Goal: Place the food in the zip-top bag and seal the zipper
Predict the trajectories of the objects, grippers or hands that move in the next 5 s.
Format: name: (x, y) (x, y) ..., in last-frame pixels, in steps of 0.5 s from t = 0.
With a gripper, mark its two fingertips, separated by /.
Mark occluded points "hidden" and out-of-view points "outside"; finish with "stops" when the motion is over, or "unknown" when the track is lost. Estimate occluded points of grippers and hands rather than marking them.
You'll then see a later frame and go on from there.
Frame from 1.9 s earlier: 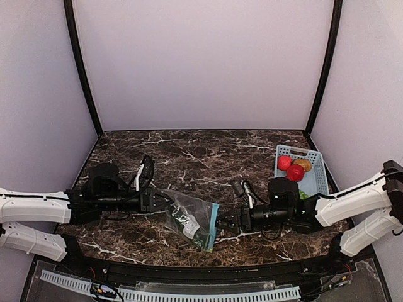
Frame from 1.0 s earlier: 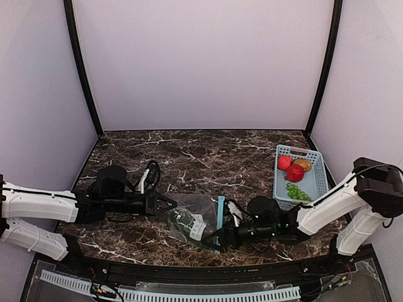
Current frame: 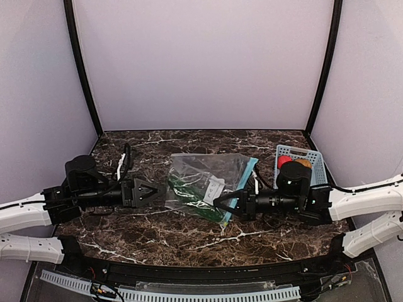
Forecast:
clear zip-top bag with blue zipper: (208, 186) (213, 189) (213, 195) stops
green cucumber: (195, 199) (201, 211) (203, 215) (206, 214) (208, 213) (206, 214) (203, 216) stops
left gripper: (164, 189)/(163, 192) (173, 187)/(173, 190) (179, 191)/(179, 193) (182, 197)/(182, 200) (184, 201)/(183, 203) (183, 196)/(183, 199) (183, 194)/(183, 196) (184, 196)/(183, 198) (184, 199)/(184, 202) (185, 202)/(184, 205) (185, 203)/(184, 205)
right gripper: (213, 201)/(214, 203) (221, 207)/(222, 209) (223, 212)/(223, 214) (224, 210)/(224, 212) stops

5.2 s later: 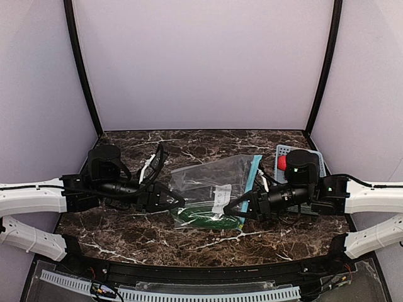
clear zip-top bag with blue zipper: (214, 194) (214, 194) (214, 194) (215, 188) (214, 189) (211, 200) (207, 203) (207, 202) (210, 208) stops
green cucumber: (205, 218) (206, 218) (205, 218) (208, 212) (212, 213) (211, 221) (204, 220) (204, 218) (210, 222) stops
left gripper: (185, 201)/(184, 204) (184, 204)/(184, 206) (184, 204)/(183, 206) (174, 197)/(174, 199) (181, 194)/(181, 196) (213, 183)/(213, 186) (213, 176)/(213, 179) (208, 176)/(208, 178) (206, 182)/(206, 184) stops
right gripper: (224, 209)/(224, 211) (224, 208)/(224, 210) (224, 208)/(224, 209) (225, 204)/(226, 206) (226, 206)/(226, 208) (220, 214)/(221, 216) (214, 213)/(215, 216) (208, 212)/(210, 217) (220, 211)/(225, 218) (214, 215)/(218, 222) (209, 216)/(213, 222)

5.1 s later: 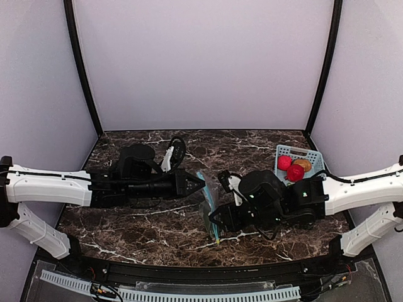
clear zip-top bag with blue zipper: (210, 207) (210, 207) (210, 206) (209, 206) (209, 207) (208, 205) (207, 204) (206, 204) (207, 202) stops
green cucumber: (209, 222) (209, 222) (209, 220) (209, 221) (208, 221) (208, 219) (207, 219) (206, 218) (205, 217) (207, 216) (205, 212)
left gripper: (205, 182)/(205, 184) (205, 182)/(205, 184) (205, 182)/(205, 184) (205, 183)/(205, 185) (205, 183)/(205, 185) (206, 183)/(206, 185) (206, 183)/(206, 185) (208, 189)/(208, 192) (210, 199)/(209, 203) (207, 204)/(206, 207) (200, 204)/(200, 206)
right gripper: (208, 216)/(213, 221) (211, 221)/(213, 225) (213, 220)/(215, 223) (213, 223)/(215, 226) (213, 225)/(216, 229) (213, 224)/(216, 228) (211, 217)/(213, 221) (208, 209)/(210, 213) (208, 206)/(210, 209) (208, 206)/(209, 208) (213, 204)/(214, 206)

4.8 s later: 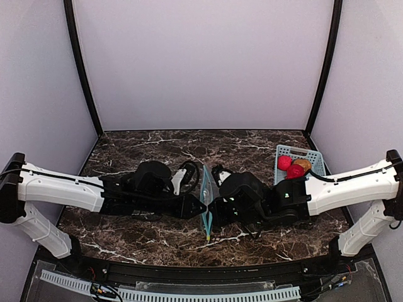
clear zip-top bag with blue zipper: (208, 201) (204, 196) (197, 193) (189, 191) (188, 190) (187, 190) (186, 190) (185, 190) (184, 189) (196, 192) (205, 195)
green cucumber: (207, 216) (203, 207) (196, 207) (188, 206) (187, 206) (187, 206) (185, 206) (185, 206) (185, 206) (195, 209) (202, 213)
bunch of green grapes: hidden hidden hidden (298, 193) (298, 193) (298, 193) (298, 193) (300, 188) (303, 181) (293, 168) (255, 175)
left gripper: (207, 207)/(207, 209) (190, 199)/(190, 201) (190, 197)/(190, 199) (190, 194)/(190, 196) (188, 194)/(188, 196) (187, 193)/(187, 195) (184, 194)/(184, 196) (184, 194)/(184, 196) (183, 194)/(183, 196) (195, 195)/(195, 197) (206, 198)/(206, 200)
right gripper: (208, 206)/(209, 208) (221, 201)/(221, 203) (241, 188)/(245, 194) (261, 175)/(269, 185) (280, 176)/(286, 181) (285, 184)/(294, 187) (284, 191)/(295, 193) (290, 184)/(298, 187) (298, 172)/(301, 177) (287, 161)/(292, 166) (249, 168)/(253, 173)

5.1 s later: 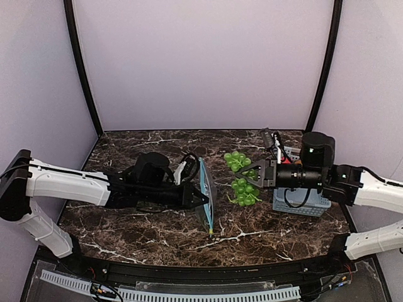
clear zip-top bag with blue zipper: (207, 196) (207, 197) (203, 198) (200, 201) (199, 200) (199, 196) (199, 193) (201, 190) (207, 207) (205, 209) (203, 209)
green cucumber: (204, 214) (205, 215) (200, 217) (194, 218) (193, 216) (195, 212) (198, 208) (201, 209) (204, 223) (200, 224) (198, 225)
bunch of green grapes: (242, 179) (212, 197) (214, 197) (218, 205) (217, 205) (218, 201) (219, 196) (220, 193) (211, 206) (209, 209) (207, 209)
left gripper: (209, 199)/(209, 201) (208, 196)/(208, 198) (208, 195)/(208, 197) (209, 198)/(209, 199) (212, 198)/(212, 199) (215, 202)/(215, 203) (219, 206)/(219, 207) (224, 192)/(224, 194) (218, 191)/(218, 193) (215, 193)/(215, 195) (213, 194)/(213, 196)
right gripper: (236, 172)/(240, 176) (207, 188)/(209, 192) (209, 190)/(211, 193) (213, 198)/(215, 201) (212, 197)/(214, 200) (214, 192)/(217, 196) (217, 187)/(220, 191) (213, 175)/(216, 182) (210, 174)/(218, 184) (225, 188)/(232, 196) (224, 196)/(230, 202)

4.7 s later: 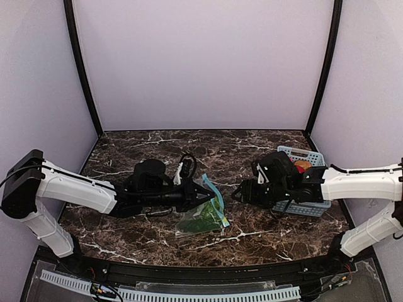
clear zip-top bag with blue zipper: (204, 209) (202, 209) (200, 208) (202, 197) (203, 193) (199, 199) (197, 201) (196, 200) (194, 199) (190, 200) (188, 202)
green cucumber: (198, 225) (197, 225) (195, 225) (204, 215) (209, 212) (204, 219) (204, 221) (203, 220) (199, 219) (197, 219) (195, 219)
bunch of green grapes: (208, 209) (207, 210) (205, 210) (206, 201) (204, 199) (200, 206) (198, 208) (197, 208) (196, 207) (192, 208) (190, 208)
left gripper: (215, 194)/(215, 196) (212, 195)/(212, 196) (210, 195)/(210, 197) (199, 191)/(199, 193) (190, 191)/(190, 193) (191, 195)/(191, 197) (191, 196)/(191, 198) (191, 195)/(191, 197) (189, 193)/(189, 195) (187, 195)/(187, 197) (185, 198)/(185, 199)
right gripper: (232, 194)/(238, 201) (220, 196)/(225, 202) (215, 199)/(217, 202) (212, 188)/(213, 190) (211, 183)/(211, 185) (210, 186)/(214, 191) (218, 182)/(227, 190) (244, 177)/(252, 185) (277, 173)/(283, 178) (290, 169)/(294, 175) (292, 167)/(294, 175)

